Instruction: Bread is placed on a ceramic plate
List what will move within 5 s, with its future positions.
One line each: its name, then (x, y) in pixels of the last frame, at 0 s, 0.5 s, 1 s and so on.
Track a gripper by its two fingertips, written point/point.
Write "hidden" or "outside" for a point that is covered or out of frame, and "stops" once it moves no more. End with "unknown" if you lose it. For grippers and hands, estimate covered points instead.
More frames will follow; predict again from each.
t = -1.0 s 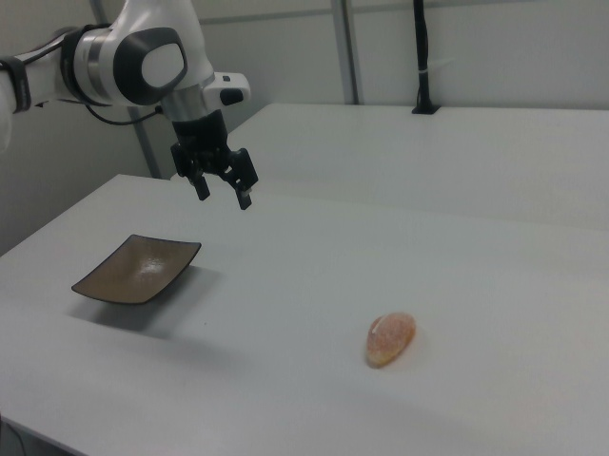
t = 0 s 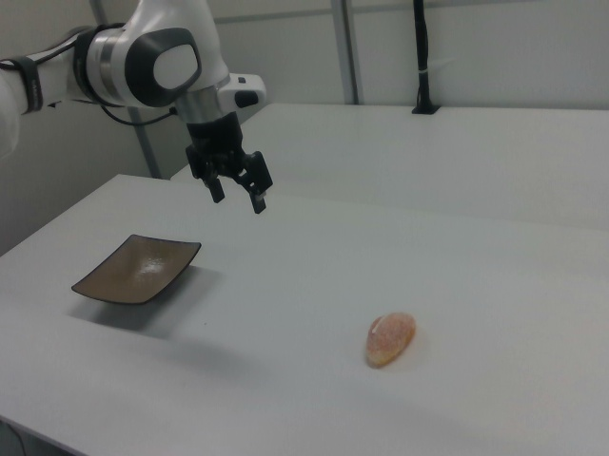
oval bread roll: (390, 339) (390, 339) (390, 339) (390, 339) (390, 339) (389, 339) (388, 338) (374, 306) (337, 269) (263, 258) (189, 246)
gripper: (260, 211)/(222, 201) (309, 236)/(268, 229) (381, 243)/(335, 238) (429, 297)/(383, 291) (420, 309)/(375, 304) (408, 324)/(366, 317) (400, 331)/(379, 328) (399, 318)/(384, 315) (350, 255)/(336, 252) (263, 233)/(251, 229) (190, 236)/(179, 232)

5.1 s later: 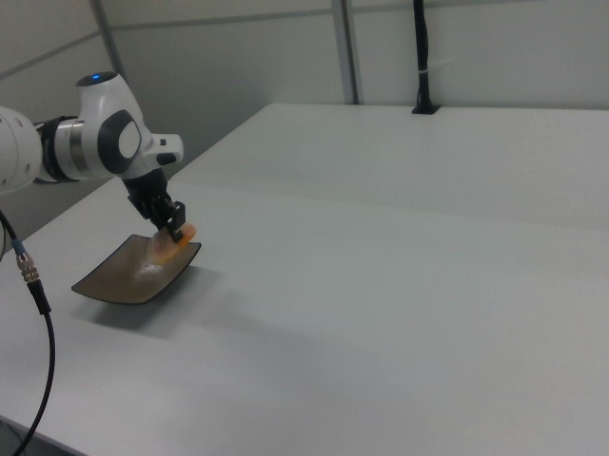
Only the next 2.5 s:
oval bread roll: (170, 243) (161, 256) (152, 269) (148, 275) stops
gripper: (179, 239)/(168, 235) (157, 261)/(143, 257) (164, 265)/(136, 258) (174, 240)/(147, 231) (192, 227)/(161, 225) (223, 223)/(189, 216)

